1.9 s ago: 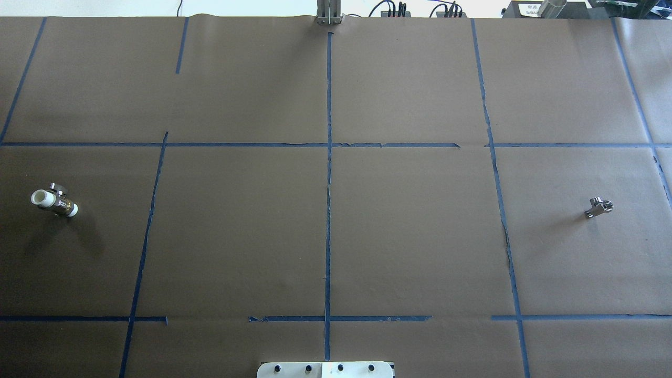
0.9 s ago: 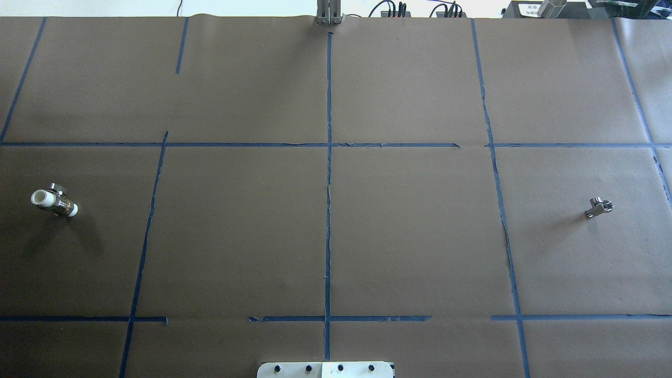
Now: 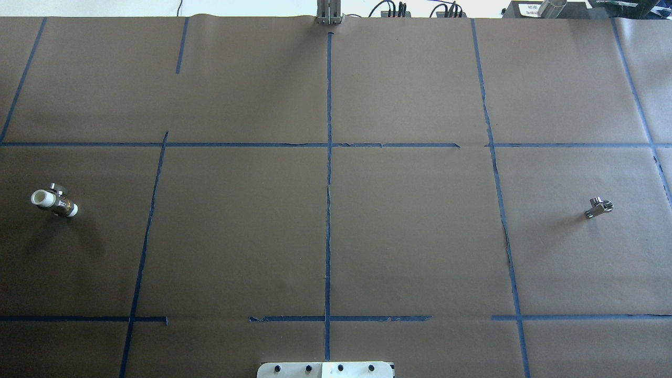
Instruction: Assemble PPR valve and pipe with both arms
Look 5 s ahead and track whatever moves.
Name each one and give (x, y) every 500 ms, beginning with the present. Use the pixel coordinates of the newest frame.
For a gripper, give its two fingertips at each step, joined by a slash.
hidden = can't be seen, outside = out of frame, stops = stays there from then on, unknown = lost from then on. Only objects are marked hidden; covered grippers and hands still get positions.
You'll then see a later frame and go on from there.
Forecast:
white PPR valve: (56, 203) (56, 203) (56, 203) (56, 203) (56, 203) (56, 202) (65, 198) (119, 187) (226, 203) (316, 193) (321, 193)
robot's left gripper: outside (10, 178)/(49, 183) (25, 191)/(64, 196) (24, 197)/(64, 202) (23, 200)/(60, 205) (38, 203)/(53, 205) (44, 198)/(60, 199) (103, 189)/(120, 184) (230, 208)/(246, 199) (308, 197)/(320, 187) (319, 197)/(331, 188)

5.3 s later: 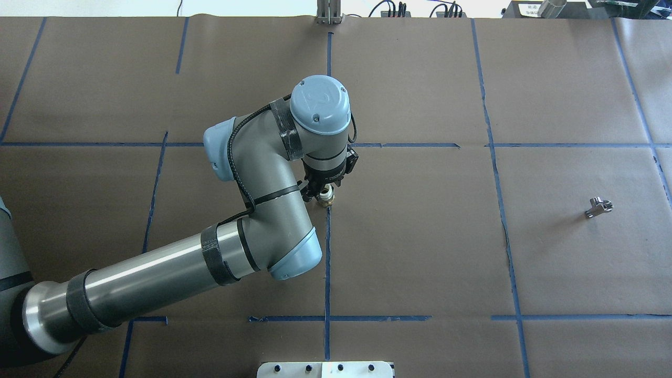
robot's left gripper: (318, 199)/(334, 188) (308, 201)/(343, 180) (253, 204)/(295, 191) (150, 182)/(194, 187) outside/(34, 168) outside outside stops
robot's right gripper: outside outside outside outside outside outside (629, 157)/(666, 155) (597, 185)/(634, 185) (580, 204)/(616, 201) (581, 207)/(612, 205) (588, 208)/(600, 207)

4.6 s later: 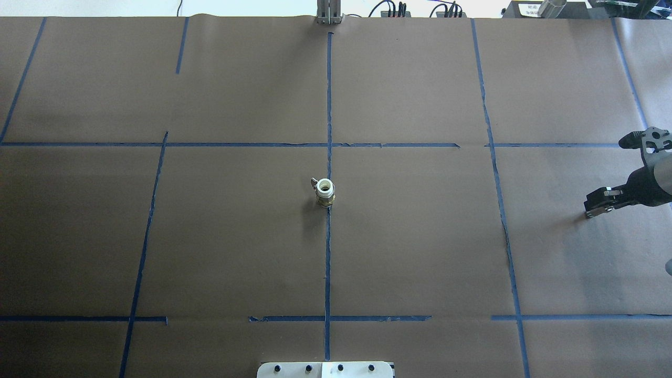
chrome tee pipe fitting: (598, 207) (595, 207) (560, 191) (506, 165) (448, 145) (387, 150) (351, 157) (327, 177) (322, 182) stops
robot's right gripper: (583, 208)/(611, 206) (587, 207)/(598, 206) (564, 196)/(575, 194) (497, 161)/(508, 160) (438, 144)/(451, 145) (381, 146)/(394, 152) (333, 157)/(345, 164) (319, 173)/(330, 180) stops

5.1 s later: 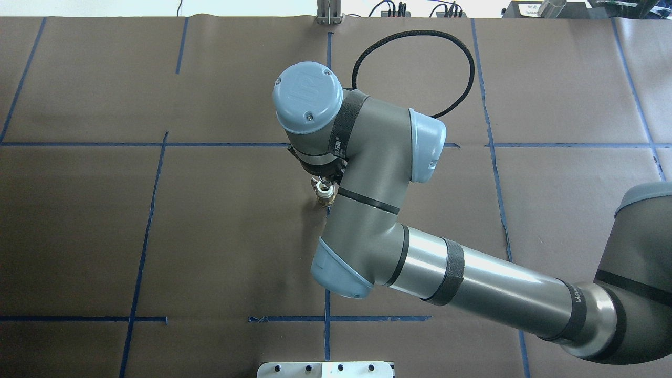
robot's right gripper: (321, 175)/(332, 182) (320, 177)/(331, 184) (320, 181)/(331, 187) (321, 181)/(332, 188) (322, 181)/(334, 187) (321, 181)/(333, 188) (309, 172)/(346, 190) (341, 143)/(382, 154) (419, 101)/(462, 105) (542, 95)/(583, 89) (650, 135)/outside

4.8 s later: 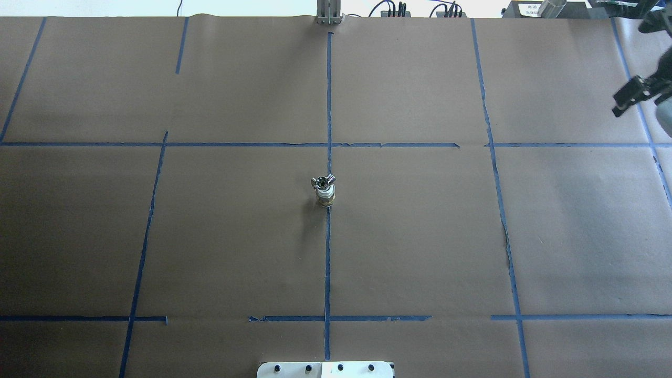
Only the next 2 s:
robot's right gripper: (610, 116)/(649, 108) outside outside stops

